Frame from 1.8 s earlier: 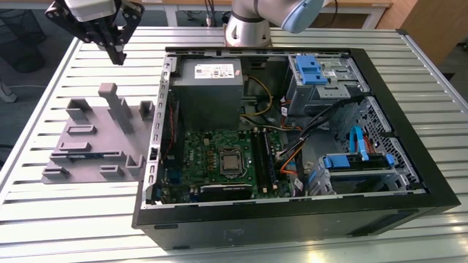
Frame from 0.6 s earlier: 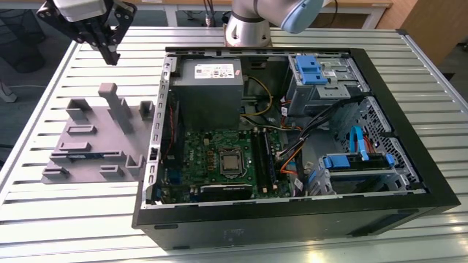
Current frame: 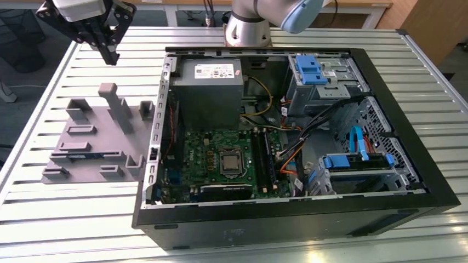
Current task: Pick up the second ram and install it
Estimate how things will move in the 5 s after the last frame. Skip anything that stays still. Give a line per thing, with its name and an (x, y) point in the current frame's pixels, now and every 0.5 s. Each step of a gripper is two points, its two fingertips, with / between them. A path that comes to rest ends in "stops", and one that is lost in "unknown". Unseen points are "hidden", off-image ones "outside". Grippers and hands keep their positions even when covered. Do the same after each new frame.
gripper: (115, 65)/(114, 65) (107, 65)/(106, 65) (105, 65)/(105, 65) (105, 65)/(105, 65) (102, 65)/(102, 65) (101, 65)/(101, 65) (100, 65)/(100, 65) (99, 65)/(99, 65) stops

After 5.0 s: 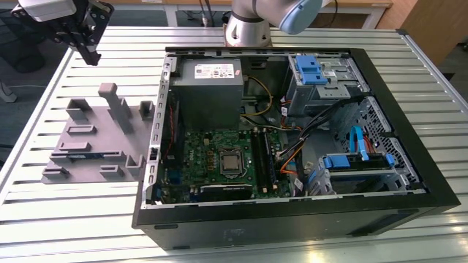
gripper: (96, 65)/(96, 65) (94, 65)/(94, 65) (91, 65)/(91, 65) (89, 65)/(88, 65) (86, 65)/(86, 65) (84, 65)/(84, 65) (75, 65)/(74, 65) (72, 65)/(72, 65) (70, 65)/(70, 65) (68, 65)/(68, 65) (66, 65)/(66, 65)

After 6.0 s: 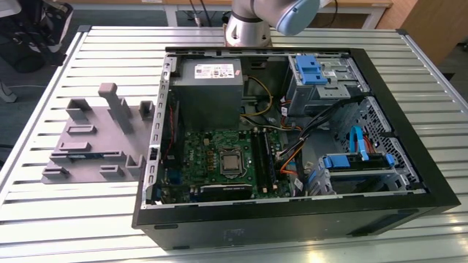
gripper: (62, 65)/(61, 65) (62, 65)/(61, 65) (62, 65)/(62, 65) (62, 65)/(62, 65) (64, 65)/(62, 65) (66, 65)/(61, 65) (68, 65)/(63, 65) (68, 65)/(64, 65) (72, 65)/(72, 65) stops

